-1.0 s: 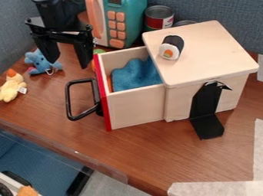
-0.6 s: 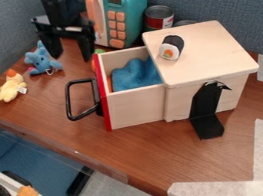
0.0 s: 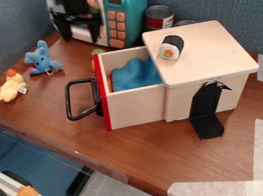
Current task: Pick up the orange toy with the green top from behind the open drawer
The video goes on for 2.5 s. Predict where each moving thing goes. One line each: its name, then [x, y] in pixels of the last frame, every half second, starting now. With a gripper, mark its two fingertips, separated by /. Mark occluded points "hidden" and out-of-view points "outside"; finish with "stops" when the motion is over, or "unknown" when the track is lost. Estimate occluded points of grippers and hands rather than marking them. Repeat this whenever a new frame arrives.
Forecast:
orange toy with green top: [100, 62] [103, 63] [104, 63] [114, 62] [124, 61] [132, 60]
black robot gripper: [67, 41]/[95, 43] [88, 58]/[112, 63] [93, 62]/[115, 65] [103, 62]/[126, 66] [113, 62]/[137, 66] [121, 61]/[145, 66]

